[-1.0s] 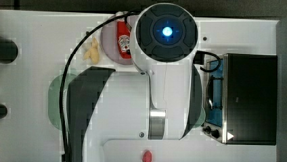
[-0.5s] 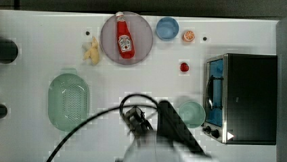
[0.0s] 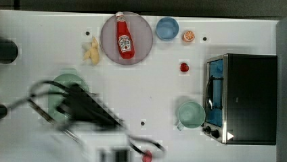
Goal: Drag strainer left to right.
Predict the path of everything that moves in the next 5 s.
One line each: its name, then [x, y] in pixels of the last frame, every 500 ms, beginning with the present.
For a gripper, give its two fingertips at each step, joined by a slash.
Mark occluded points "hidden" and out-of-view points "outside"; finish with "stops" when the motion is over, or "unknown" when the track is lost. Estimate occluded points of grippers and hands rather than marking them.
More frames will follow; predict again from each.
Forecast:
green oval strainer: [69, 102] [69, 102] [69, 102] [69, 102] [69, 102] [70, 102] [79, 103] [98, 104] [115, 100] [133, 99] [144, 99]
gripper: [116, 126]/[89, 100] [70, 125]/[52, 106] [56, 118]/[47, 97] [64, 117]/[63, 98] [78, 116]/[78, 98] [84, 112]/[84, 94] [93, 112]/[94, 94] [111, 111]/[112, 93] [127, 107]/[129, 90] [145, 107]/[147, 89] [159, 108]/[160, 90]

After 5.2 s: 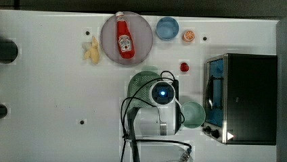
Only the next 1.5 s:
gripper: [159, 107]/[160, 89] [161, 115]/[157, 96] [160, 110]/[151, 87] [165, 130]/[144, 99]

